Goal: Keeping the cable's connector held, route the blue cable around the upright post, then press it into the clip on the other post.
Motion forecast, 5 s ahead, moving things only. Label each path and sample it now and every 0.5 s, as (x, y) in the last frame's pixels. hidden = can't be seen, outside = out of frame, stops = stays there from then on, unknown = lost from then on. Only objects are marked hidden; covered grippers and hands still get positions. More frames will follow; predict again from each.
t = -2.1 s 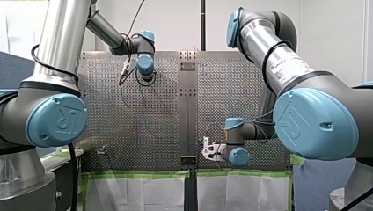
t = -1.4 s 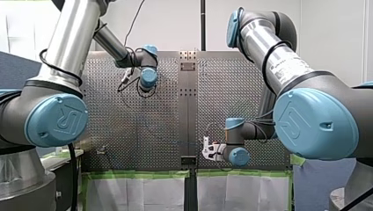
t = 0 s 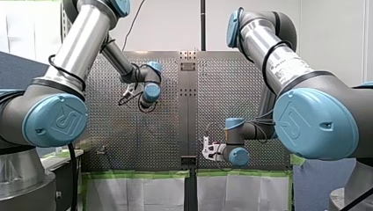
robot's left gripper: (147, 103) (147, 118) (148, 124) (153, 130) (159, 137) (170, 138) (177, 140) (185, 144) (193, 145) (198, 145) (201, 144)

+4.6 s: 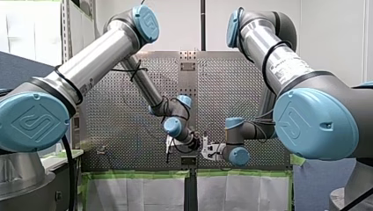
robot's left gripper: (199, 146) (200, 143) (198, 140) (197, 140) (197, 143) (196, 145) (193, 148) (189, 149) (188, 148) (192, 151) (195, 146)
robot's right gripper: (215, 148) (215, 148) (215, 148) (215, 148) (217, 148) (223, 151) (226, 147) (231, 146) (236, 148) stops

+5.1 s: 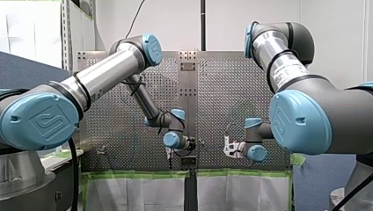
thin blue cable: (159, 144) (160, 144) (160, 145) (161, 147) (161, 156) (162, 165) (163, 172) (164, 173) (165, 175) stops
robot's left gripper: (194, 145) (191, 144) (191, 144) (195, 145) (195, 152) (192, 146) (189, 145) (190, 150) (190, 148) (195, 138) (198, 133)
robot's right gripper: (238, 147) (240, 144) (243, 142) (244, 146) (245, 145) (247, 143) (252, 140) stops

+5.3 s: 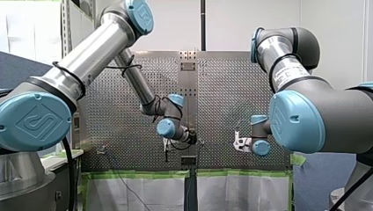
robot's left gripper: (196, 139) (192, 161) (202, 152) (199, 149) (198, 149) (194, 142) (187, 141) (179, 136) (175, 127) stops

